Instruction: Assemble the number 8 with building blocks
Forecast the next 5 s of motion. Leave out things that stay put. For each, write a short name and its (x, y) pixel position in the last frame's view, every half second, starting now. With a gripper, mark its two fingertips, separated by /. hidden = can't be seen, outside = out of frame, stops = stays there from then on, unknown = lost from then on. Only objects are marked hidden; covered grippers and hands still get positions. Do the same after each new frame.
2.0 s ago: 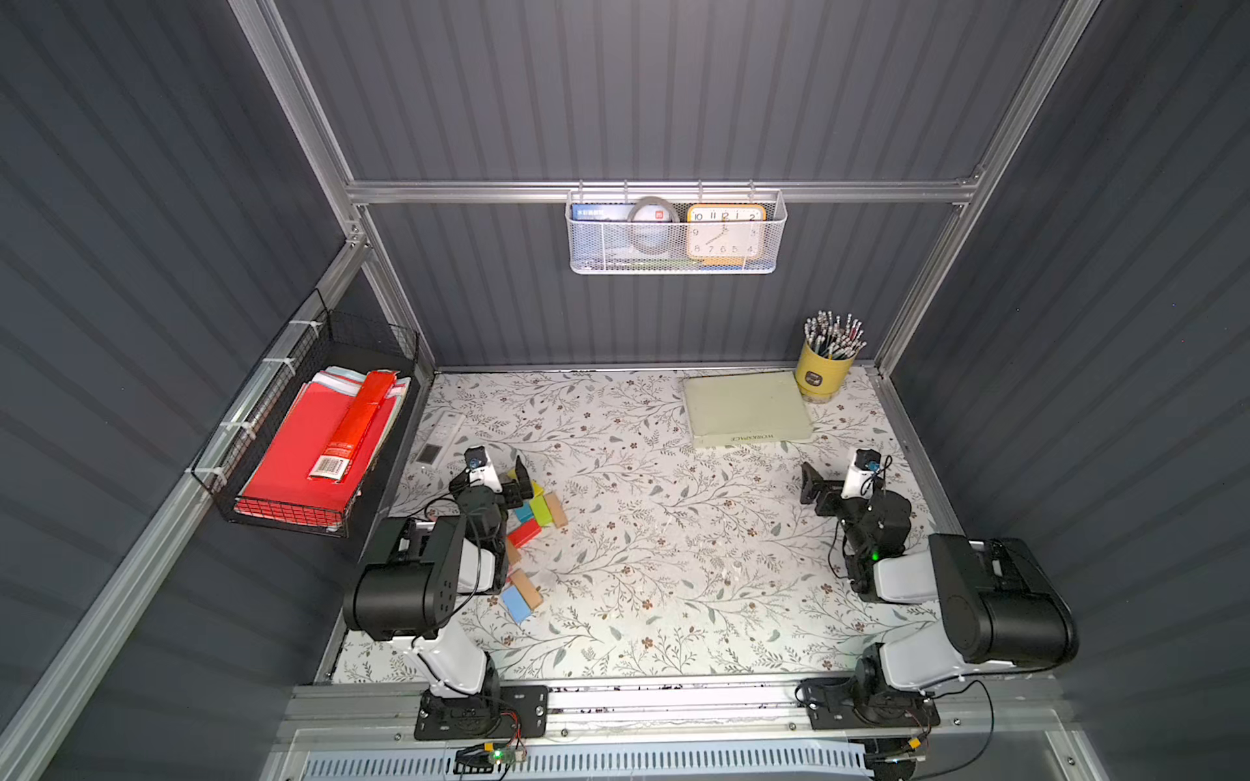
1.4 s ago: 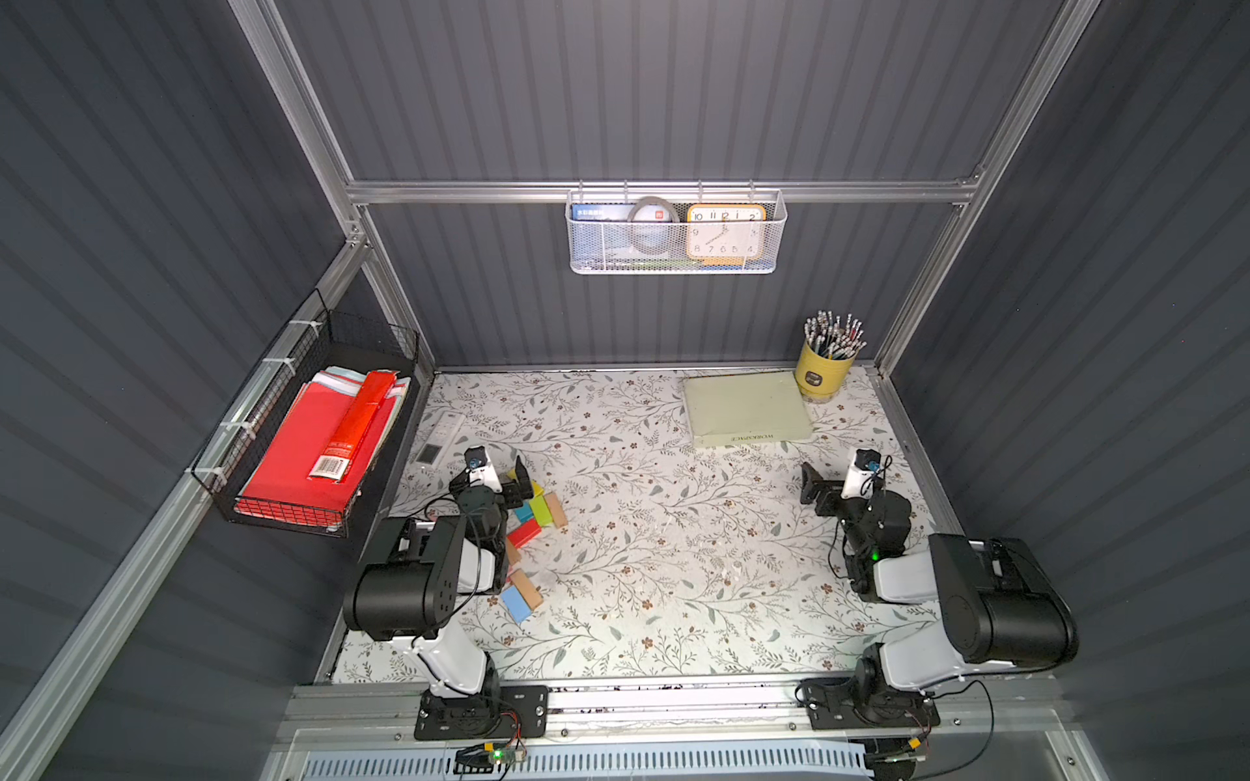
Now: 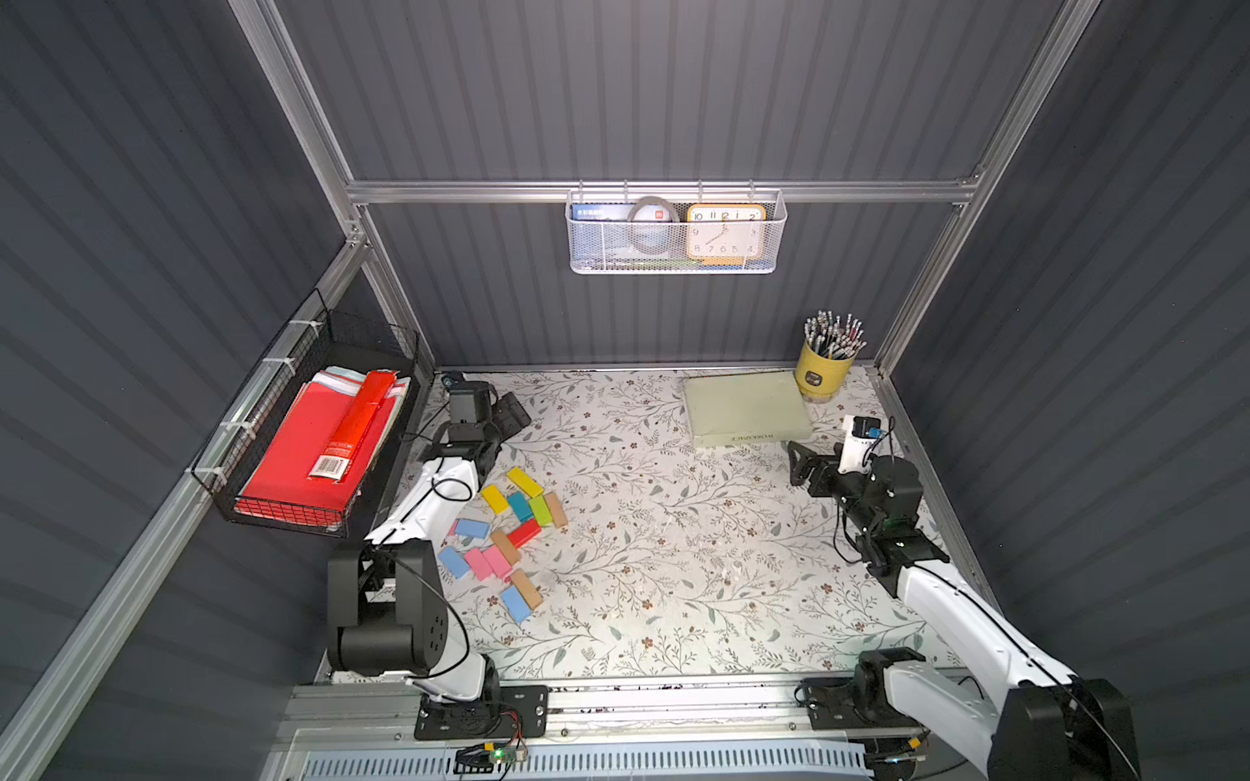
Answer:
yellow block: (523, 480) (523, 480) (523, 480) (523, 480) (523, 480) hidden hidden hidden hidden (715, 490) (715, 490)
robot's left gripper: (480, 424)/(515, 402) (506, 450)/(540, 427) (512, 468)/(541, 447) (507, 477)/(535, 455) (509, 486)/(530, 469) (514, 479)/(524, 470) (542, 419)/(553, 414) (684, 430)/(696, 437) (721, 468)/(730, 477) (714, 460)/(742, 487) (577, 374)/(627, 376)
robot's right gripper: (790, 445)/(835, 446) (782, 459)/(825, 462) (776, 466)/(817, 468) (774, 468)/(814, 470) (772, 469)/(812, 472) (769, 471)/(808, 473) (771, 466)/(811, 467) (779, 460)/(821, 460) (791, 462)/(836, 464) (788, 468)/(834, 468) (725, 459)/(766, 447)

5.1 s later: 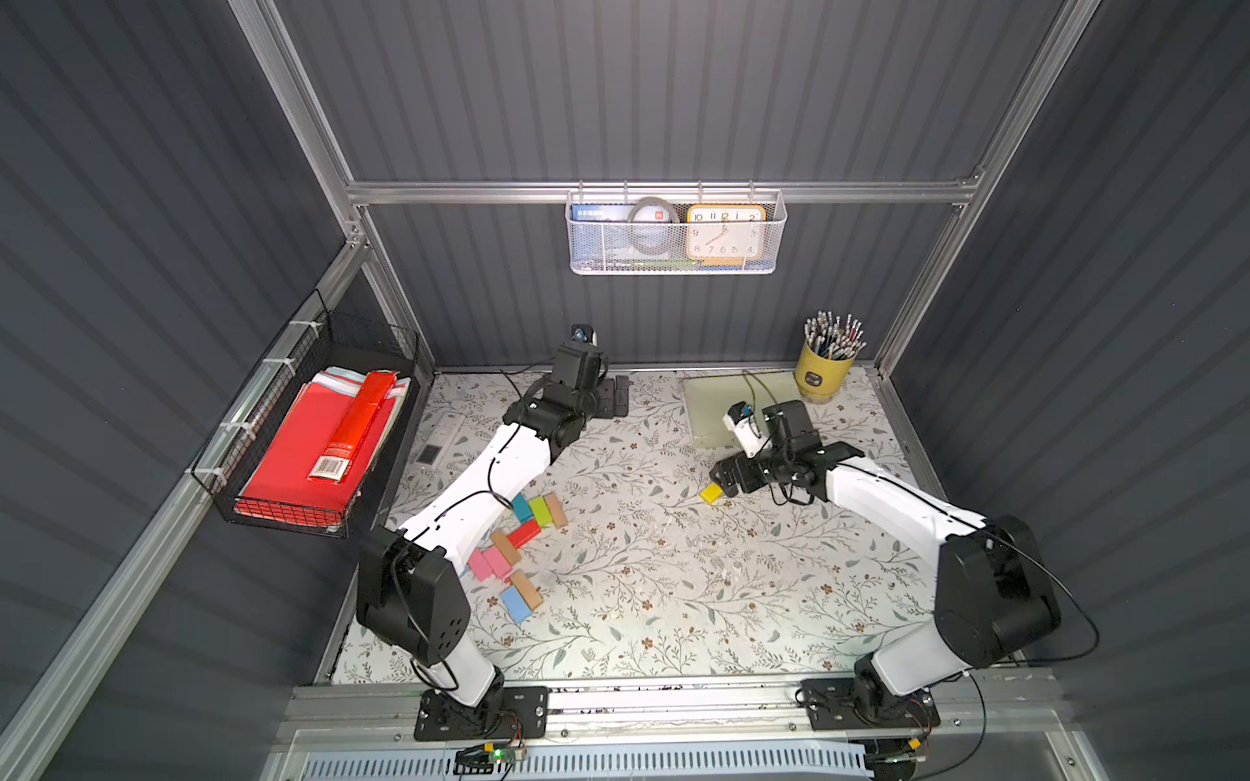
robot's left gripper: (569, 384)/(619, 384) (541, 422)/(589, 419) (539, 425)/(587, 422) (540, 424)/(587, 421) (540, 425)/(587, 421) (541, 425)/(587, 421) (541, 425)/(588, 422) (529, 445)/(574, 431) stops
robot's right gripper: (712, 476)/(748, 458) (707, 481)/(717, 442) (714, 499)/(712, 463) (715, 504)/(713, 475) (718, 501)/(717, 482) (728, 492)/(727, 478) (730, 489)/(728, 469) (713, 484)/(721, 441) (717, 486)/(753, 487) (711, 488)/(746, 501) (711, 475)/(746, 488)

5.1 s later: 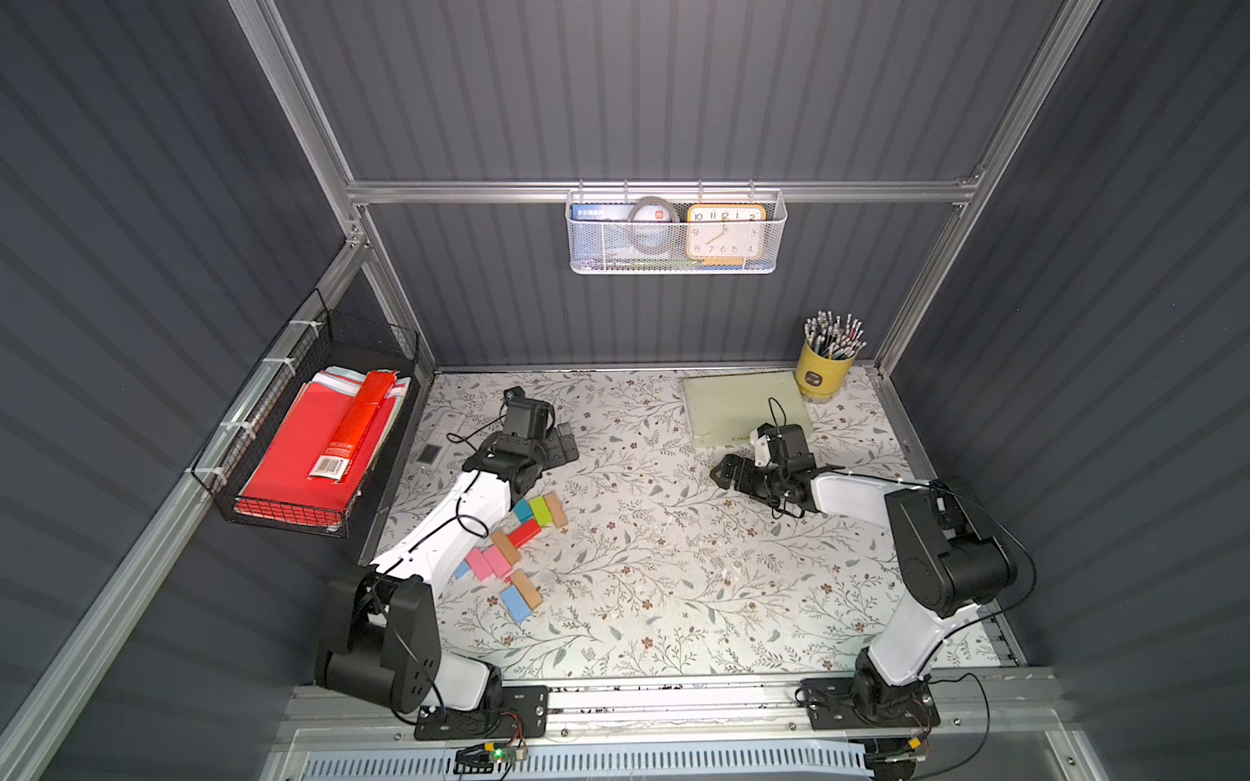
yellow block: hidden hidden hidden (496, 500) (496, 500) (496, 500) (510, 472) (525, 441) hidden (704, 497) (711, 502)
robot's left gripper: (520, 450)/(566, 436) (520, 450)/(566, 436) (512, 469)/(555, 448) (475, 496)/(510, 472) (473, 503)/(501, 486) (478, 502)/(499, 489) (484, 496)/(496, 489) (546, 415)/(560, 411) (668, 469)/(682, 468) (694, 489)/(707, 487) (710, 500)/(723, 498)
robot's right gripper: (711, 475)/(746, 488) (710, 470)/(745, 482) (719, 458)/(755, 467) (728, 456)/(767, 459) (733, 469)/(773, 470) (734, 473)/(774, 474) (735, 475)/(775, 476) (754, 465)/(796, 470) (777, 459)/(820, 471) stops

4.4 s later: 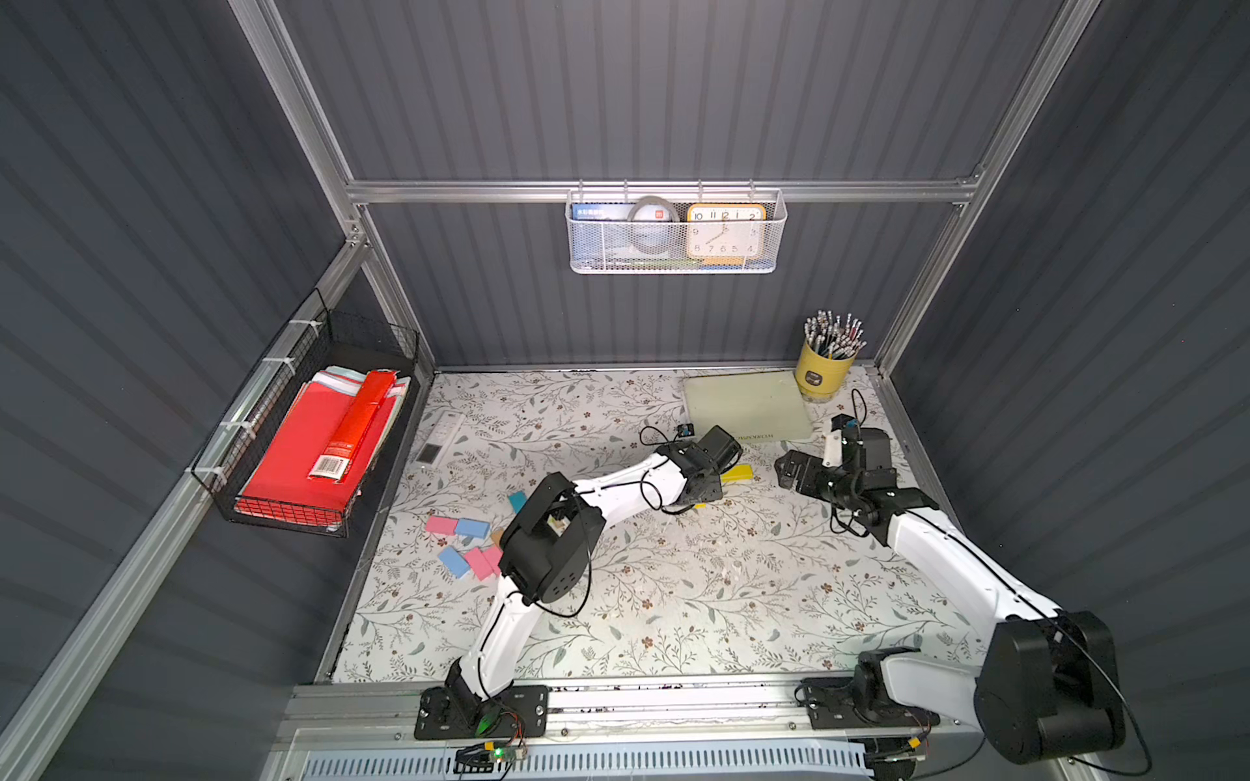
robot's left gripper: (691, 488)/(704, 486) (708, 499)/(722, 497) (702, 499)/(735, 494) (662, 458)/(707, 444) (553, 414)/(600, 396) (536, 432)/(585, 418) (534, 430)/(583, 416) (534, 430)/(583, 416) (534, 430)/(583, 416) (527, 439)/(576, 423) (501, 454)/(547, 433)
robot's right gripper: (777, 464)/(819, 477) (776, 468)/(819, 481) (777, 469)/(819, 481) (774, 471)/(812, 482) (714, 494)/(746, 498) (703, 501)/(729, 503) (707, 504)/(722, 505) (706, 500)/(721, 501) (707, 499)/(725, 500) (701, 486)/(734, 487) (710, 463)/(745, 465)

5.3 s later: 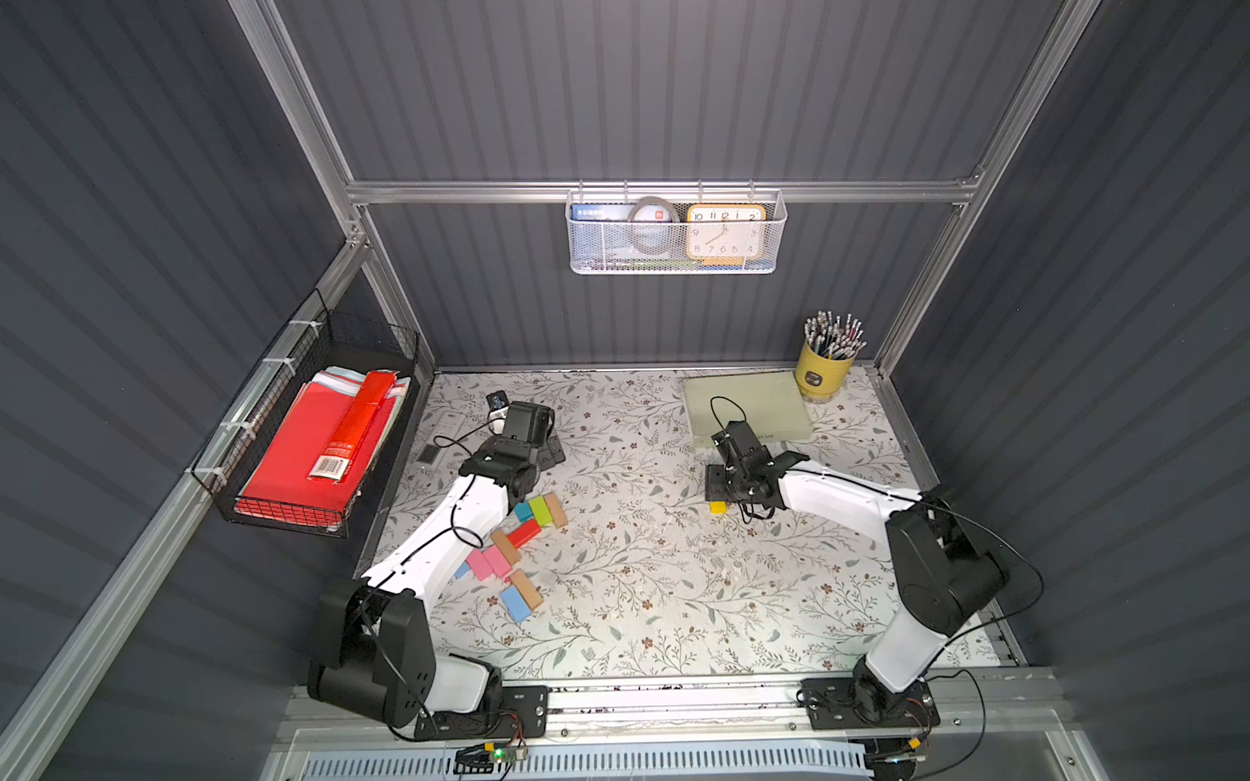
teal block: (519, 506) (519, 506) (519, 506) (519, 506) (519, 506) (519, 506) (519, 506) (519, 504) hidden hidden (752, 502)
robot's left gripper: (498, 457)/(545, 439) (497, 464)/(545, 448) (498, 464)/(545, 448) (498, 465)/(545, 450) (494, 489)/(536, 472) (500, 494)/(532, 480) (502, 504)/(526, 494) (508, 503)/(520, 498) (557, 433)/(570, 428) (720, 458)/(734, 457) (746, 491)/(760, 490)
robot's right gripper: (707, 485)/(735, 486) (710, 500)/(730, 501) (708, 495)/(723, 495) (702, 491)/(731, 491) (724, 454)/(757, 458) (727, 468)/(760, 472) (727, 471)/(760, 476) (728, 474)/(761, 479) (761, 460)/(793, 468) (798, 460)/(832, 472) (807, 466)/(841, 479)

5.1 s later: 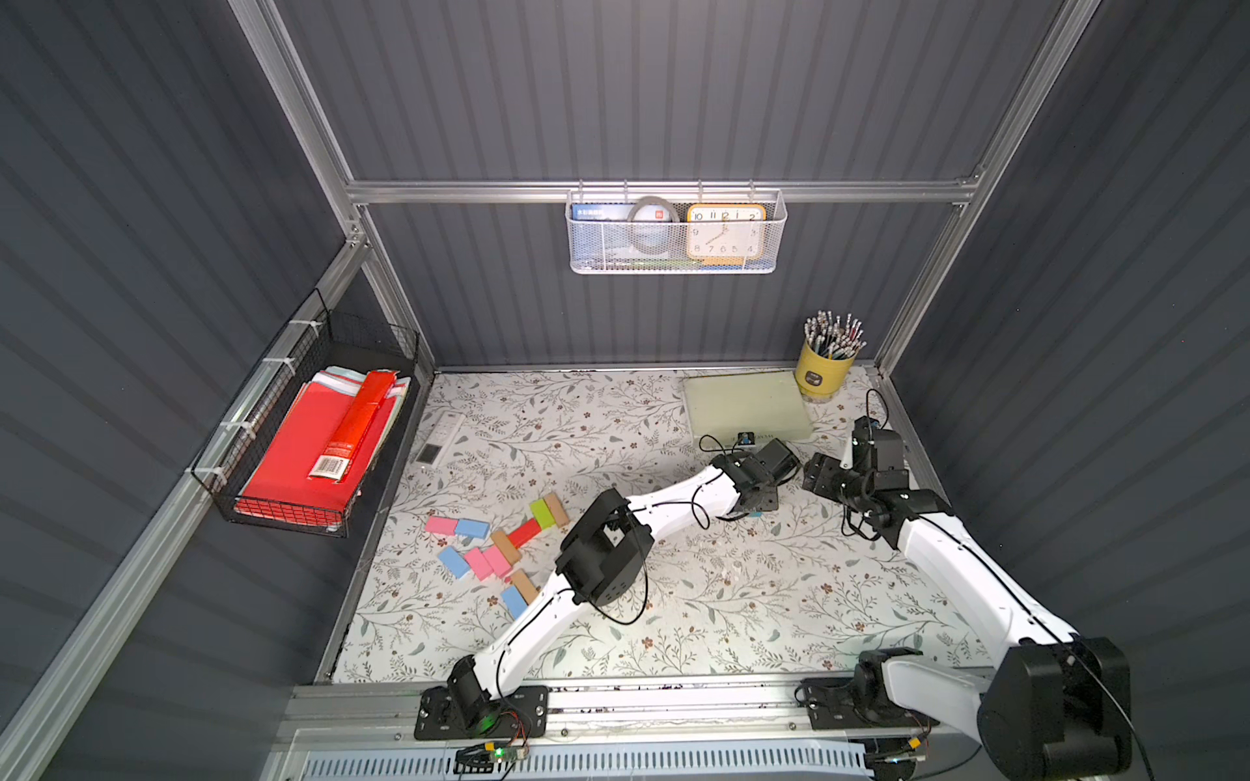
robot's left gripper: (744, 493)/(761, 492) (733, 491)/(774, 487) (624, 420)/(668, 402) (539, 441)/(583, 426) (534, 443)/(580, 429) (534, 444)/(580, 430) (534, 445)/(580, 432) (534, 445)/(580, 432) (532, 445)/(578, 432) (504, 483)/(548, 462) (512, 523)/(549, 499)
robot's right gripper: (806, 468)/(841, 480) (805, 470)/(840, 483) (780, 484)/(815, 496) (743, 495)/(773, 503) (740, 500)/(761, 504) (743, 496)/(757, 497) (742, 490)/(757, 491) (742, 488)/(756, 488) (735, 489)/(762, 489) (740, 455)/(772, 457) (740, 468)/(772, 469)

